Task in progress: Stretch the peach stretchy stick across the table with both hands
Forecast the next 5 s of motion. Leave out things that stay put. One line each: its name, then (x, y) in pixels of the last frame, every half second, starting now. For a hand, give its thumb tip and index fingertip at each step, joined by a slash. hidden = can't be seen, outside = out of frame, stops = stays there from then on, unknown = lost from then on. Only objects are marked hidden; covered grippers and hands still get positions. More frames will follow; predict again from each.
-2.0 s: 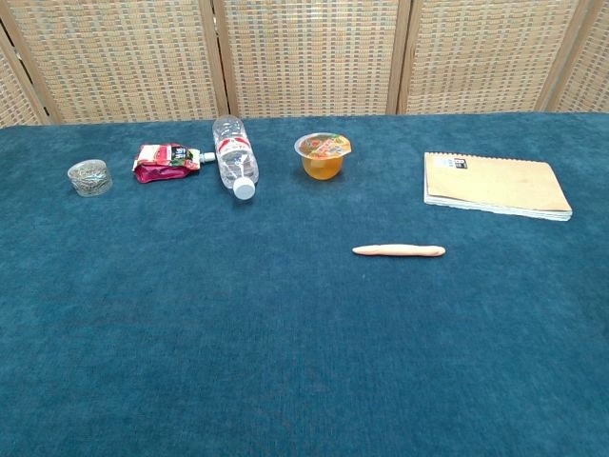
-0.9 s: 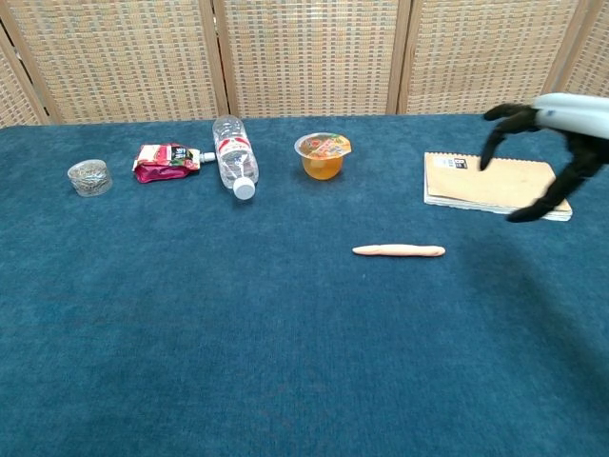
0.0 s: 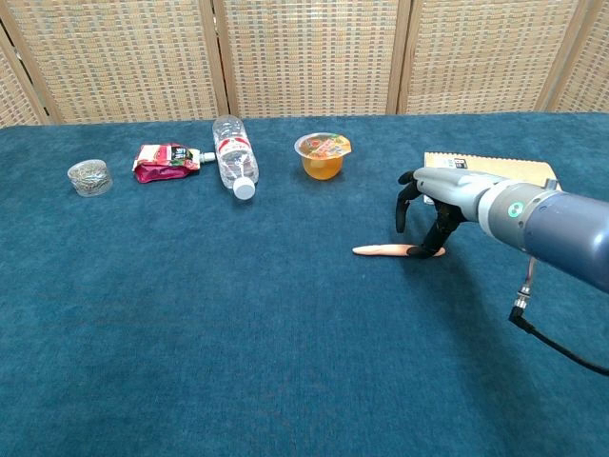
peach stretchy stick: (399, 250) (399, 250) (399, 249) (396, 240) (347, 201) (278, 165) (243, 163) (246, 168) (255, 167) (263, 165) (271, 163)
left robot hand: outside outside outside outside outside outside (73, 123)/(123, 52) (164, 170)/(205, 114) (206, 187)/(234, 143) (231, 183)/(250, 147) (255, 180)/(268, 150)
right robot hand: (409, 251)/(401, 230) (407, 257)/(400, 241) (410, 255)/(406, 244) (406, 245)/(406, 234) (359, 208)/(360, 196) (292, 173)/(294, 161) (257, 172)/(261, 161) (259, 176)/(264, 166) (268, 174)/(272, 165) (276, 171)/(280, 162) (283, 169)/(288, 160)

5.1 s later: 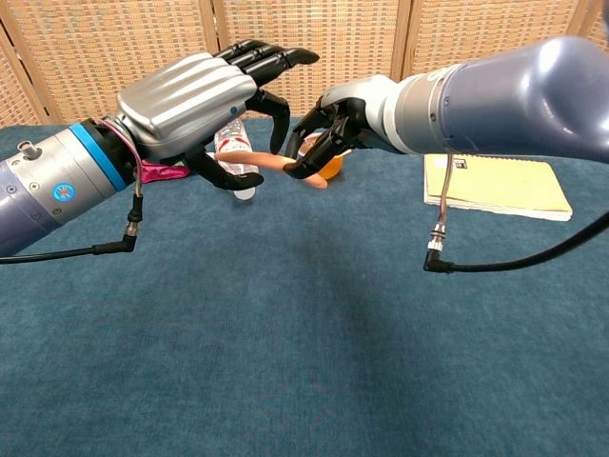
peach stretchy stick: (273, 163) (277, 165) (277, 162) (279, 163) (284, 158) (283, 134) (275, 95) (258, 47) (284, 27) (319, 15) (319, 22)
left robot hand: (261, 179)/(274, 151) (269, 177)/(280, 151) (275, 171)/(280, 152) (280, 169)/(279, 155) (276, 161)/(273, 147) (243, 118)/(235, 104) (186, 49)/(172, 32) (103, 0)/(88, 0) outside outside outside
right robot hand: (285, 169)/(289, 159) (288, 170)/(292, 161) (291, 170)/(295, 161) (294, 170)/(298, 161) (305, 170)/(308, 161) (333, 167)/(335, 159) (373, 163)/(375, 154) (441, 149)/(444, 140) (475, 141)/(478, 133) outside outside

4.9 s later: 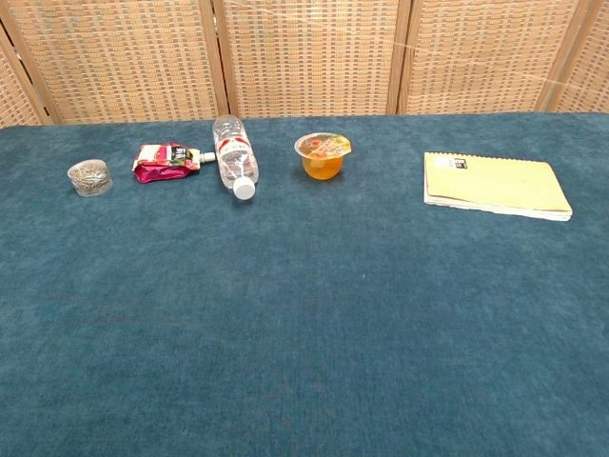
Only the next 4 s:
peach stretchy stick: (319, 17) (319, 35) (319, 32) (319, 37) (319, 33) (319, 35) hidden (81, 163) (81, 160)

